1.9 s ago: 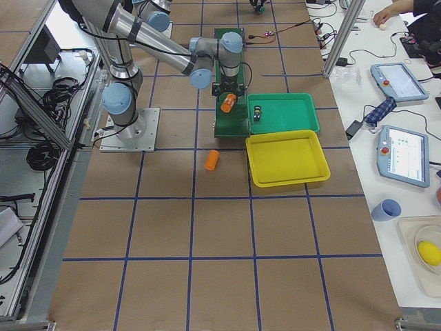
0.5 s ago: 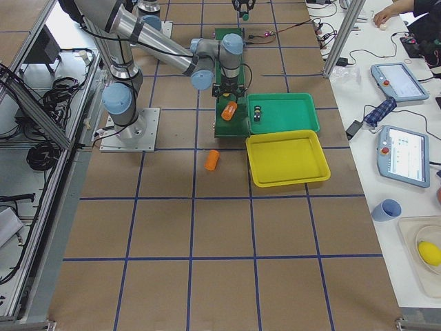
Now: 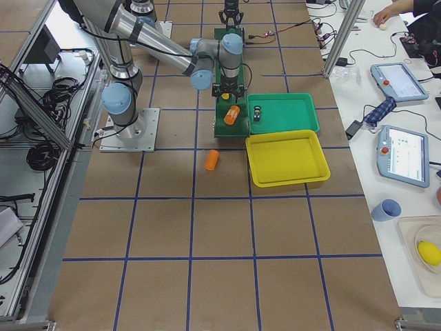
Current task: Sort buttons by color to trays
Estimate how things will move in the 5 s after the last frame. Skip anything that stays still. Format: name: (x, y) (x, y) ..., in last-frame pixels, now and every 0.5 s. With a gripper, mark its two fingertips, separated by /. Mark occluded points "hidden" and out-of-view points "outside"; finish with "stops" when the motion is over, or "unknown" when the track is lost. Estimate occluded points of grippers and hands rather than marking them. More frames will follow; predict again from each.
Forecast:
orange cylinder with white print: (232, 115) (232, 118) (232, 122) (232, 124) (232, 135) (233, 155) (231, 166) (227, 167) (223, 169) stops
yellow push button: (225, 94) (225, 97) (225, 99) (228, 101) (236, 108) (253, 123) (261, 135) (262, 144) (263, 153) stops
green push button: (231, 28) hidden hidden hidden hidden (227, 46) (227, 47) (227, 49) (227, 51) hidden hidden
robot's left gripper: (227, 34)/(234, 34) (222, 33)/(233, 34) (227, 25)/(241, 25) (233, 11)/(246, 11) (234, 10)/(248, 10) (238, 8)/(249, 10) (240, 5)/(249, 8) (242, 2)/(250, 7) (234, 1)/(241, 6) outside outside
robot's right gripper: (219, 102)/(235, 103) (219, 102)/(235, 103) (219, 102)/(235, 102) (225, 103)/(232, 103) (234, 102)/(241, 102) (252, 117)/(259, 116) (257, 142)/(264, 141) (255, 148)/(266, 146) (253, 140)/(266, 138) (244, 123)/(261, 121) (237, 106)/(254, 105)

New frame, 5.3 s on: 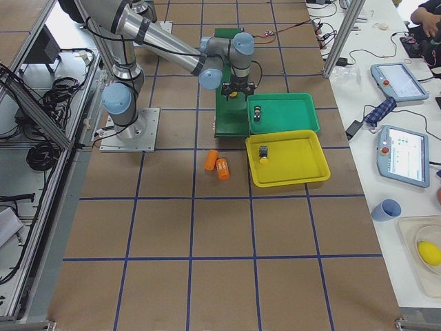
yellow push button: (234, 92) (233, 94) (233, 96) (233, 98) (234, 100) (249, 113) (264, 126) (270, 139) (272, 146) (276, 150) (276, 150)
green push button: hidden hidden hidden hidden hidden hidden (228, 70) (228, 73) (229, 78) (229, 83) hidden
robot's right gripper: (229, 101)/(246, 101) (223, 100)/(240, 99) (222, 100)/(239, 100) (224, 100)/(239, 100) (230, 102)/(237, 102) (248, 103)/(255, 102) (264, 125)/(271, 124) (266, 146)/(273, 145) (262, 142)/(278, 139) (246, 121)/(264, 119) (225, 110)/(245, 108)

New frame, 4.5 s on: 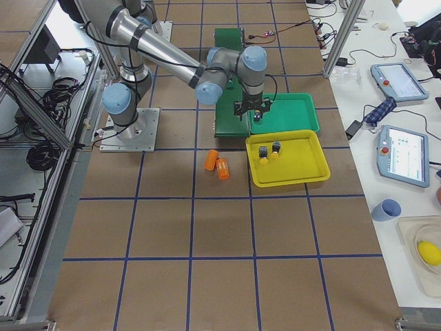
green push button: (229, 83) hidden hidden hidden (230, 93) (230, 95) (243, 102) (259, 110) (274, 118) stops
robot's right gripper: (245, 121)/(264, 119) (225, 110)/(245, 108) (224, 103)/(242, 101) (221, 99)/(239, 98) (222, 96)/(239, 95) (224, 98)/(239, 97) (235, 98)/(242, 97) (267, 100)/(273, 99) (272, 104)/(283, 102) (265, 87)/(281, 84) (249, 60)/(266, 58)

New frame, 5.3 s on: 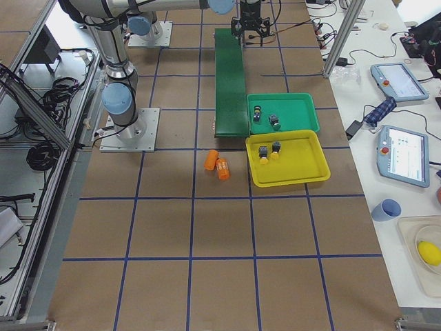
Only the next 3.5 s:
robot's right gripper: (240, 44)/(261, 45) (236, 33)/(257, 34) (237, 35)/(259, 36) (240, 27)/(260, 30) (244, 22)/(256, 32) (245, 25)/(249, 38) (244, 24)/(245, 38) (240, 28)/(241, 41)

